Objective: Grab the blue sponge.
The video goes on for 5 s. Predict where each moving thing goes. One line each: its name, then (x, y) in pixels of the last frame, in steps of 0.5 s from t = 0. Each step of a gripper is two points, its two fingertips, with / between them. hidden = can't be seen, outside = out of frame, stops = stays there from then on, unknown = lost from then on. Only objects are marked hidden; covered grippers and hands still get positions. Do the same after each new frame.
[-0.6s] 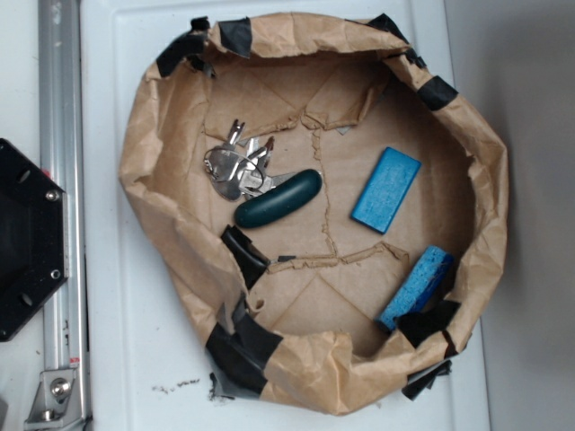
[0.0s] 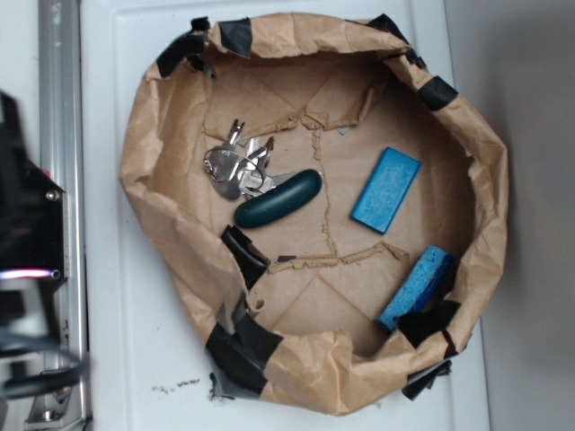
black robot gripper: outside outside (331, 184)/(346, 292) (377, 205)/(399, 310) (400, 215)/(422, 321) (398, 224)/(420, 323) (395, 232)/(419, 325) (374, 242)/(393, 339) (368, 248)/(386, 344) (383, 246)/(401, 343) (389, 238)/(408, 342)

